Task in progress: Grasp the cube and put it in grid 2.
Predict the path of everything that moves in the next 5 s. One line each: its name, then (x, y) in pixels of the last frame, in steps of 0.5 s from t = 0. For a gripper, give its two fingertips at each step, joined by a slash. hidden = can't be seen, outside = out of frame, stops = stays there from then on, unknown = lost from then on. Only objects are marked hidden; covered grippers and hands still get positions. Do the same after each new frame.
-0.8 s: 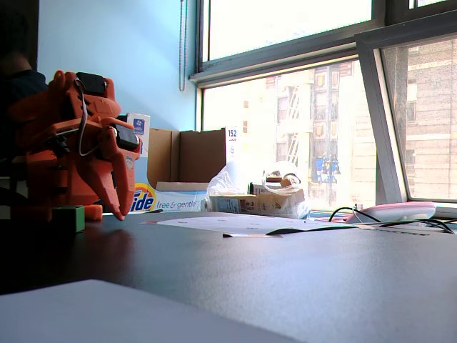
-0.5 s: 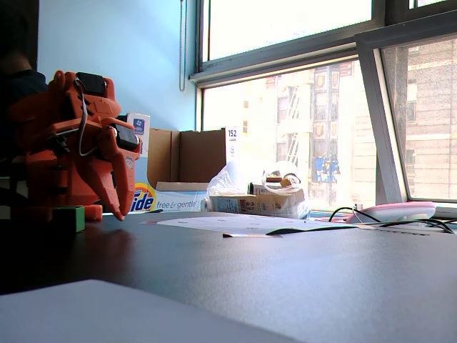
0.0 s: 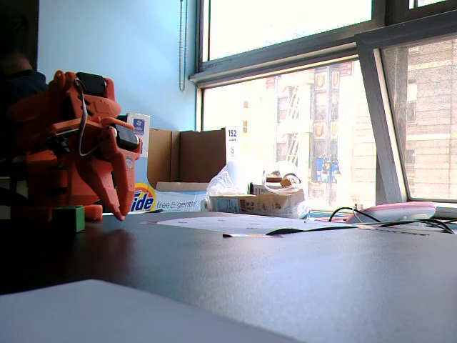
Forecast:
green cube: (69, 219) (69, 219) (69, 219) (69, 219) (69, 219) (69, 219) (69, 219) (69, 219) (69, 219) (83, 203) (164, 136)
orange robot gripper: (121, 220)/(124, 215) (121, 220)/(125, 215) (121, 220)/(125, 215) (122, 214)/(130, 208) (114, 206)/(126, 196) (92, 205)/(102, 196) (70, 205)/(76, 196) (60, 214)/(62, 211) (68, 224)/(76, 223) (78, 209)/(93, 207) (151, 137)/(178, 138)

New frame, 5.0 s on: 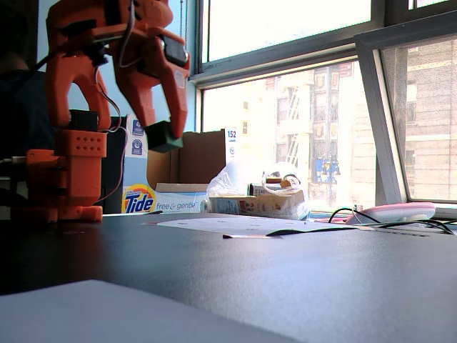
green cube: (164, 136) (246, 153) (270, 194) (288, 207) (290, 213) (288, 217) (291, 219) stops
orange robot gripper: (151, 137)/(178, 138) (235, 159)/(261, 155) (258, 199)/(284, 197) (276, 213)/(302, 210) (278, 218)/(303, 216) (276, 221)/(310, 217) (264, 135)/(302, 116) (186, 119)/(209, 101) (111, 184)/(118, 177) (107, 220)/(110, 215) (109, 222)/(113, 217)

